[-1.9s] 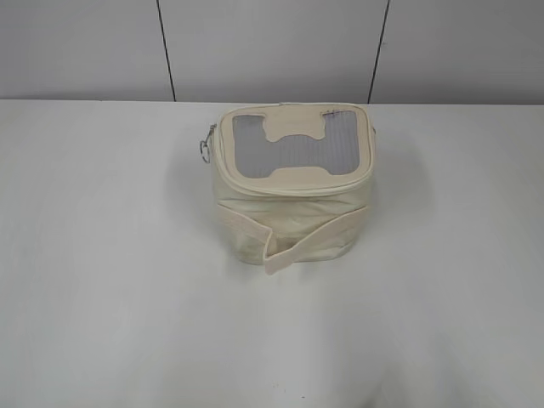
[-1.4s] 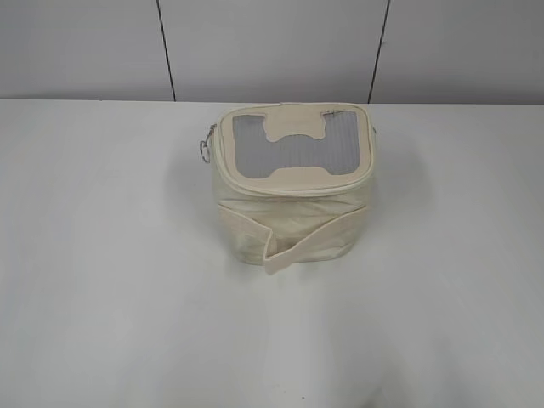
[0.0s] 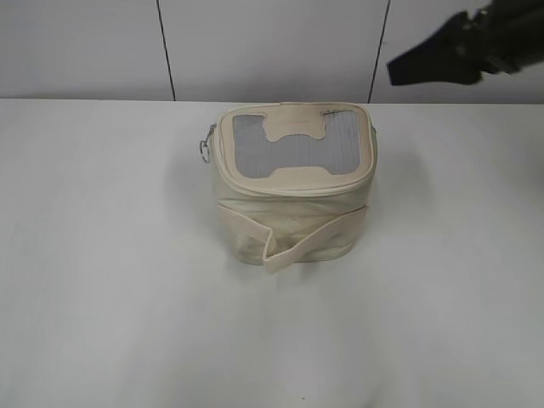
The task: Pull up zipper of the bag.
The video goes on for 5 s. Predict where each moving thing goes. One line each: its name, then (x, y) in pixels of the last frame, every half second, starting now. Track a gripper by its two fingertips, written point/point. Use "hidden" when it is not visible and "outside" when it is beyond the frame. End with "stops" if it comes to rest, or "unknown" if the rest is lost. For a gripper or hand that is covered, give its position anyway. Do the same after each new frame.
metal ring zipper pull: (206, 145) (205, 145) (204, 144) (203, 144) (203, 143) (202, 142) (201, 141) (199, 142) (198, 162) (231, 195) (290, 211)
left gripper: outside outside outside outside outside outside (206, 158)/(199, 133) (195, 156)/(193, 143) (188, 176)/(190, 169) (225, 216)/(227, 208) (294, 253)/(292, 239)
right gripper: (388, 65)/(392, 82) (345, 81)/(349, 96) (301, 97)/(307, 109) (258, 112)/(264, 123) (256, 113)/(262, 123) (255, 113)/(262, 123) (255, 113)/(262, 123) (255, 113)/(262, 123) (254, 113)/(261, 124) (254, 113)/(260, 124) (253, 105)/(259, 115)

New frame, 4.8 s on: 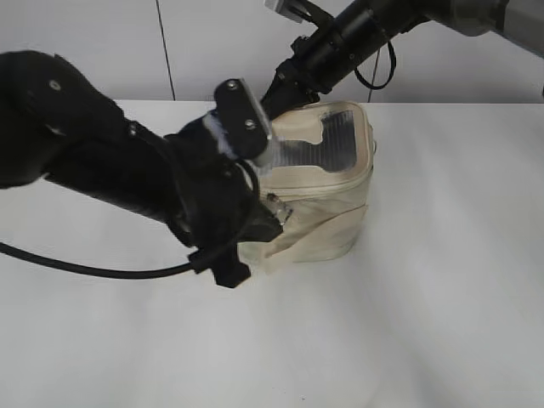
metal ring zipper pull: (277, 207) (305, 215) (294, 215) (294, 215) (295, 215) (296, 214) (297, 213) (298, 213) (299, 214) (299, 214) (302, 210)
metal ring zipper pull: (374, 141) (374, 141) (374, 141) (374, 141) hidden hidden hidden hidden hidden (377, 158) (364, 198)
left gripper: (279, 232)/(280, 224) (311, 275)/(305, 255) (232, 142)/(236, 132) (294, 99)/(299, 88) (320, 88)/(327, 77) (319, 101)/(325, 92) (317, 115)/(324, 106) stops
right gripper: (254, 112)/(261, 123) (252, 97)/(258, 106) (374, 53)/(377, 63) (387, 106)/(388, 119) (390, 134)/(388, 150) (384, 141)/(381, 162) (379, 149)/(373, 173) (375, 146)/(371, 172) (372, 149)/(370, 173) (374, 164)/(371, 181) (352, 214)/(354, 227)

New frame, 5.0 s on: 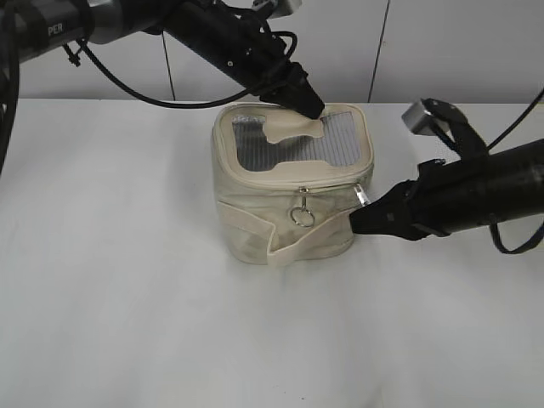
metal ring zipper pull: (303, 210) (282, 210) stops
metal ring zipper pull: (363, 201) (309, 211) hidden hidden (321, 209) (314, 211) stops
left gripper: (316, 117)/(323, 107) (316, 118)/(323, 109) (316, 118)/(323, 108) (317, 115)/(324, 105) (307, 94)/(314, 84) (283, 48)/(291, 36) outside outside outside outside outside
right gripper: (350, 218)/(353, 230) (291, 228)/(295, 243) (278, 223)/(281, 237) (286, 250)/(292, 265) (341, 245)/(349, 262) (420, 237)/(429, 256) outside outside outside outside outside

